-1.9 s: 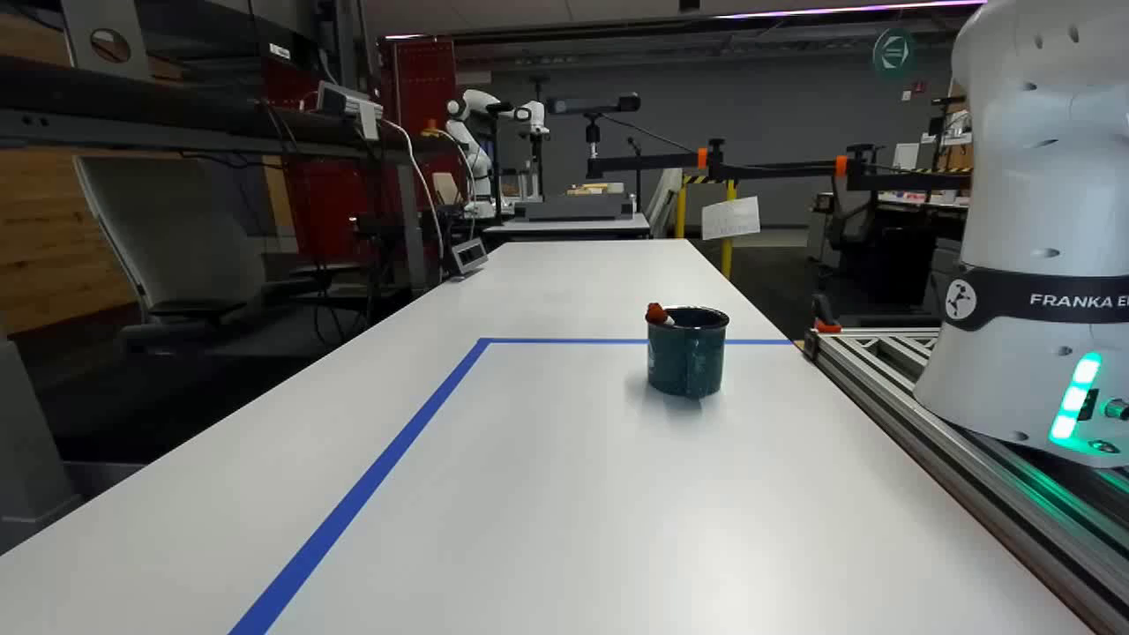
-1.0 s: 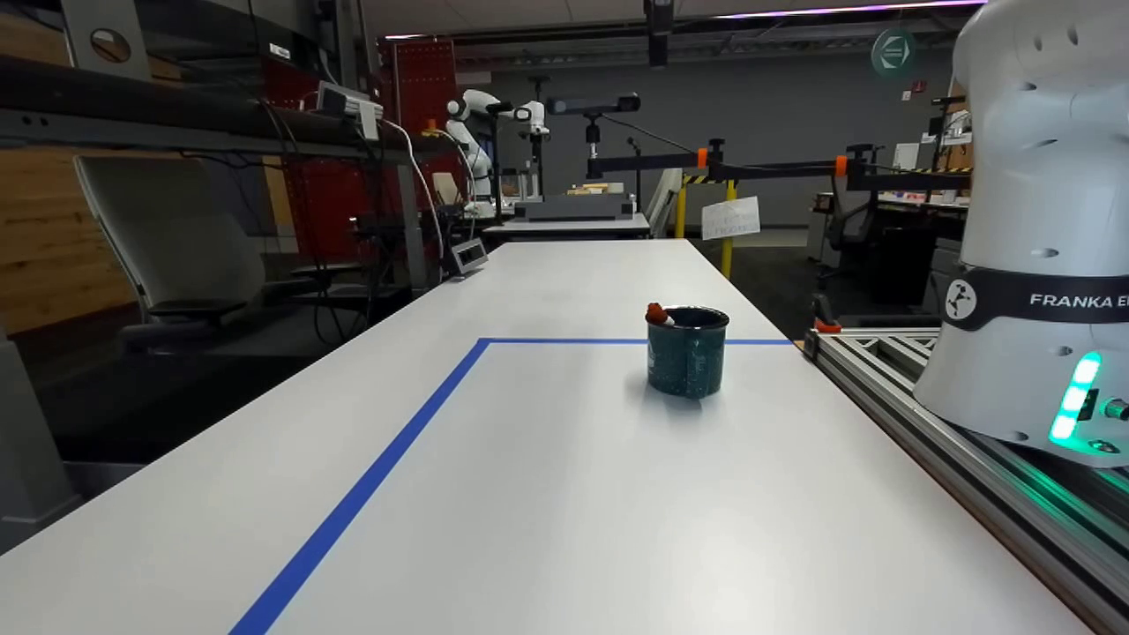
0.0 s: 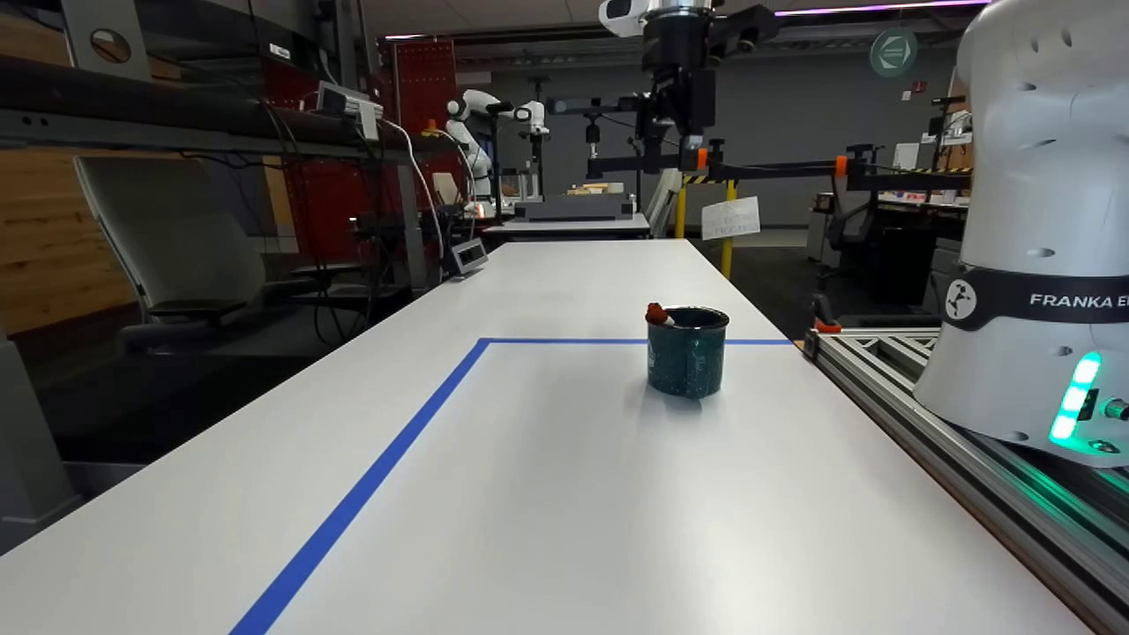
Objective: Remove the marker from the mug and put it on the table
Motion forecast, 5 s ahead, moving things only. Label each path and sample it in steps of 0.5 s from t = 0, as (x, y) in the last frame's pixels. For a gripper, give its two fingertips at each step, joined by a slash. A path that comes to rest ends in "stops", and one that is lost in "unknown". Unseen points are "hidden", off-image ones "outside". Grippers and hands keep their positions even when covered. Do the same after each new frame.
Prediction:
gripper: (652, 175)/(685, 173) (645, 195)/(681, 196) (656, 203)/(692, 209) (672, 213)/(711, 216) (689, 237)/(727, 238) (681, 264)/(715, 268) (668, 286)/(696, 295) (672, 306)/(685, 311) (666, 310)/(681, 316) (667, 317)/(679, 322) (665, 321)/(679, 324)

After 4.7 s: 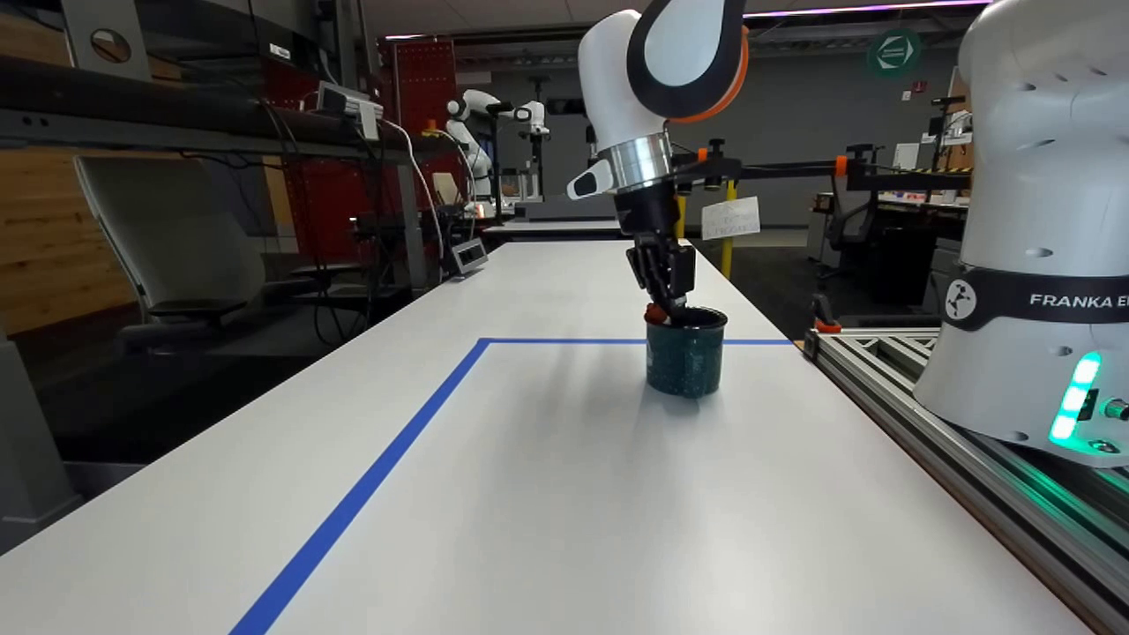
marker with red cap: (677, 337) (677, 334) (676, 332) (695, 298) (677, 250) (632, 240) (611, 271) (605, 314) (598, 358) (599, 374) (600, 379)
gripper: (665, 319)/(679, 323) (668, 324)/(678, 327) (669, 325)/(678, 327) (693, 298)/(702, 297) (674, 242)/(684, 242) (621, 220)/(631, 222) (602, 273)/(612, 276) (597, 319)/(606, 322) (594, 354)/(603, 358) (592, 368)/(602, 373) (588, 350)/(624, 363)

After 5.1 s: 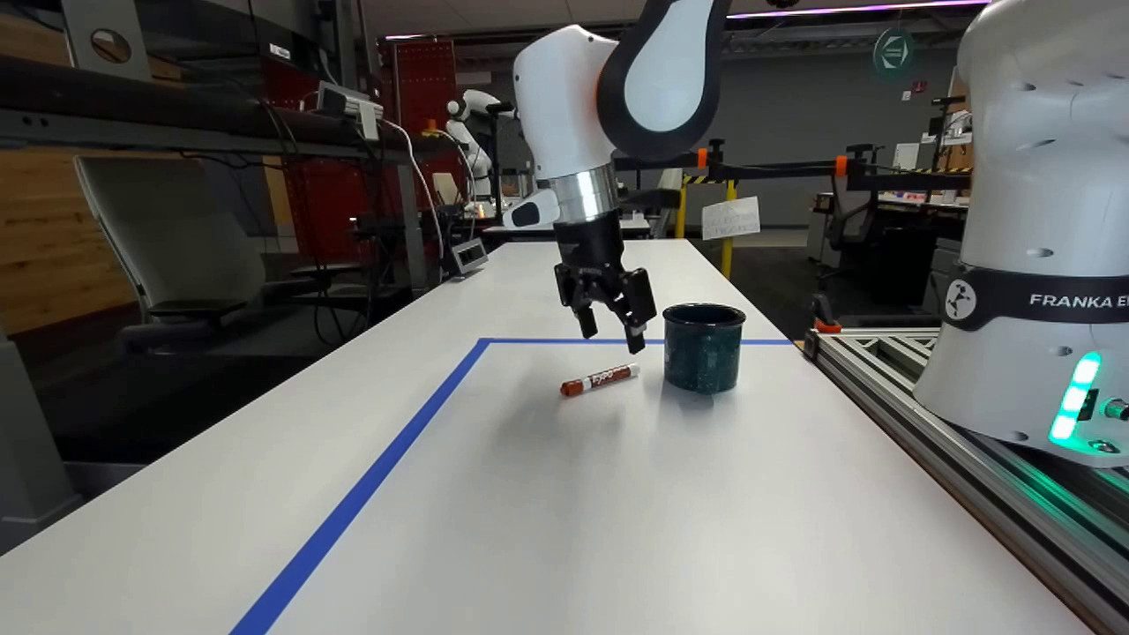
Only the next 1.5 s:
gripper: (591, 336)/(635, 350) (651, 280)/(696, 279) (676, 253)/(709, 245) (642, 220)/(658, 229)

